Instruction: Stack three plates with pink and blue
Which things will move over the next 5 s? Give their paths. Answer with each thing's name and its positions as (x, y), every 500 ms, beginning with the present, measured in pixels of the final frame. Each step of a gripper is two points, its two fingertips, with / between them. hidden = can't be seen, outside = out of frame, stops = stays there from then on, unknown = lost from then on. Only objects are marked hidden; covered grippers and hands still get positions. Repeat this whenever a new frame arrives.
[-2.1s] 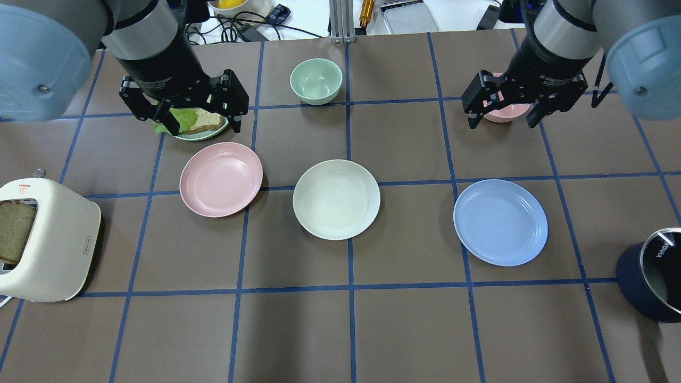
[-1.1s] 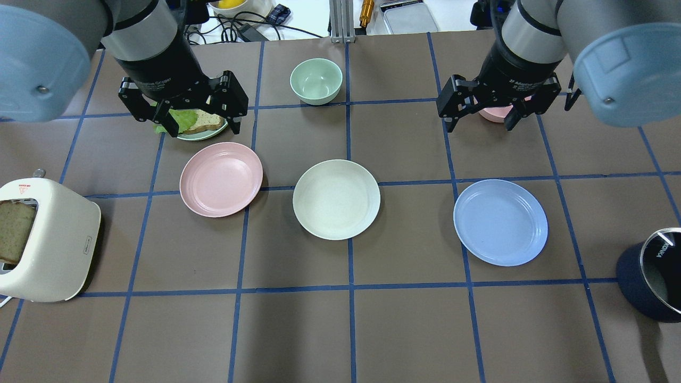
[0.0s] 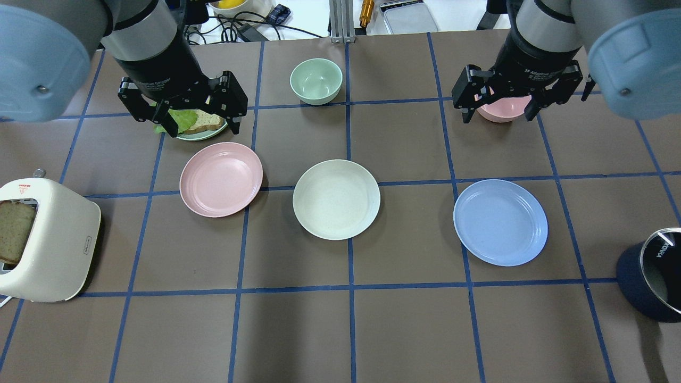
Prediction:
blue plate: (500, 222) (500, 222) (500, 222) (500, 222) (500, 222) (500, 222) (500, 222) (499, 222) (502, 210) (505, 194) (508, 179)
robot's left gripper: (179, 133)/(235, 130) (179, 133)/(235, 130) (179, 133)/(235, 130) (177, 134)/(234, 131) (176, 136)/(232, 132) (175, 135)/(231, 132) (175, 135)/(231, 132) (187, 144)/(239, 141) (223, 152)/(265, 150) (239, 165)/(275, 163) (257, 177)/(270, 176)
robot's right gripper: (467, 118)/(524, 117) (478, 116)/(536, 117) (500, 124)/(555, 126) (524, 156)/(571, 160) (526, 194)/(568, 195) (524, 211)/(560, 212) (526, 215)/(558, 217) (534, 219)/(546, 219) (543, 214)/(544, 214) (553, 192)/(555, 192) (556, 174)/(558, 174)

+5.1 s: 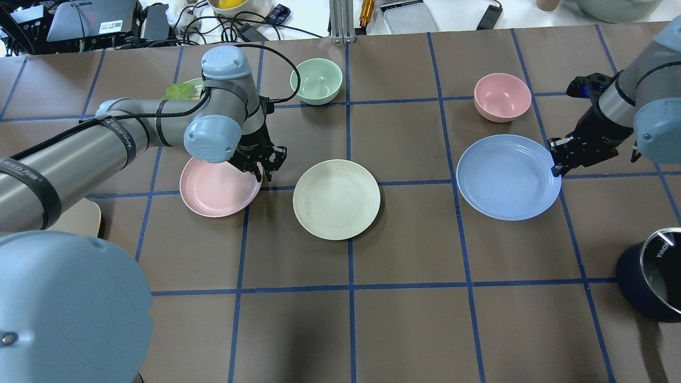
pink plate: (221, 179) (237, 176) (252, 174) (295, 187) (327, 197) (334, 199) stops
blue plate: (509, 177) (508, 174) (508, 171) (508, 169) (508, 167) (506, 164) (489, 162) (445, 172) (400, 183) (354, 194) (340, 197)
robot's left gripper: (258, 178)/(269, 178) (260, 176)/(262, 176) (285, 164)/(287, 164) (344, 171)/(346, 171) (369, 183)/(371, 183) (371, 184)/(375, 183) (344, 166)/(373, 159) (273, 133)/(318, 130) (215, 126)/(269, 124) (205, 131)/(259, 128) (204, 132)/(257, 129)
robot's right gripper: (555, 173)/(557, 173) (553, 174)/(555, 174) (555, 166)/(557, 166) (555, 165)/(557, 165) (556, 163)/(557, 163) (554, 160)/(556, 160) (537, 159)/(539, 160) (495, 172)/(497, 172) (431, 191)/(432, 191) (396, 199)/(397, 199) (382, 199)/(385, 199)

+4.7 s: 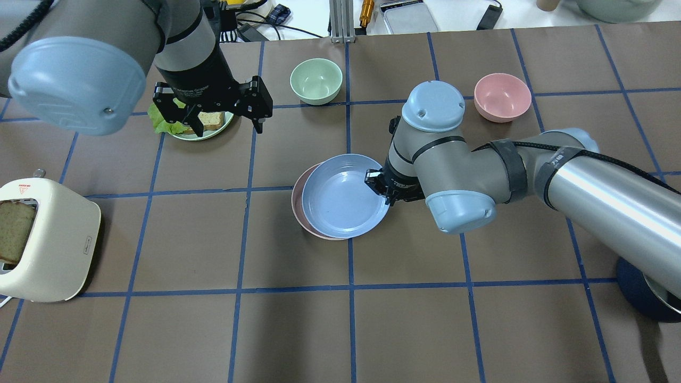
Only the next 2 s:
robot's right gripper: (389, 200)/(391, 201) (378, 193)/(389, 196) (407, 143)/(446, 149) (468, 115)/(518, 113) (475, 110)/(530, 108)

